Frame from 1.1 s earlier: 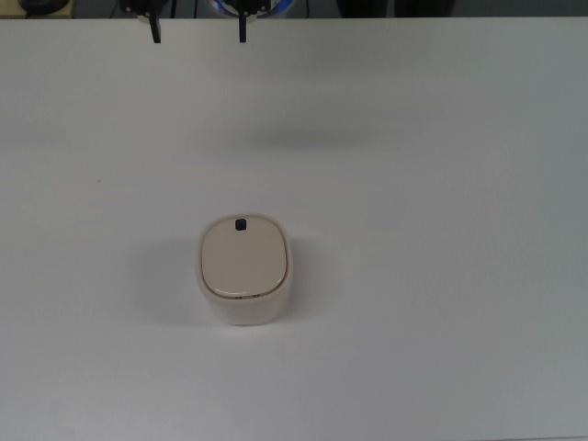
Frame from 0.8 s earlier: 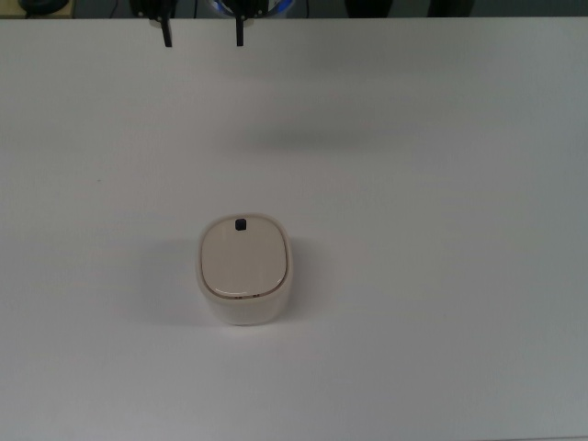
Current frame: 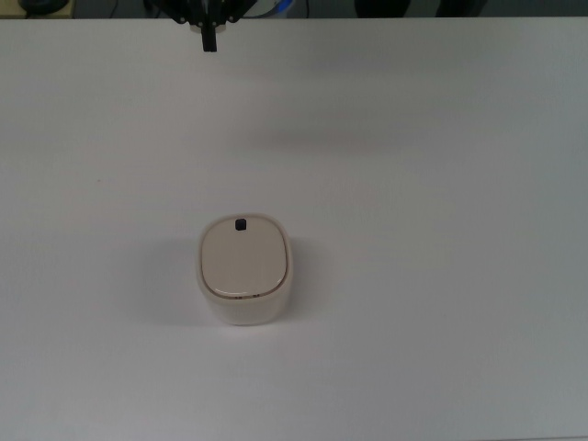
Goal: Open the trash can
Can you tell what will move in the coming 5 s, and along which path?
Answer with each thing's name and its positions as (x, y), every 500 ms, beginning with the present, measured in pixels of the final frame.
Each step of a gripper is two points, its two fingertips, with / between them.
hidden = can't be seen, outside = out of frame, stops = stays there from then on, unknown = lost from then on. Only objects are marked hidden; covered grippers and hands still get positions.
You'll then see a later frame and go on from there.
black two-finger gripper: (207, 51)/(213, 51) (213, 104)/(220, 104) (222, 172)/(228, 172) (230, 222)/(235, 221) (236, 233)/(241, 233) (236, 204)/(242, 204) (227, 155)/(233, 155) (190, 101)/(238, 98) (162, 43)/(243, 40) outside outside

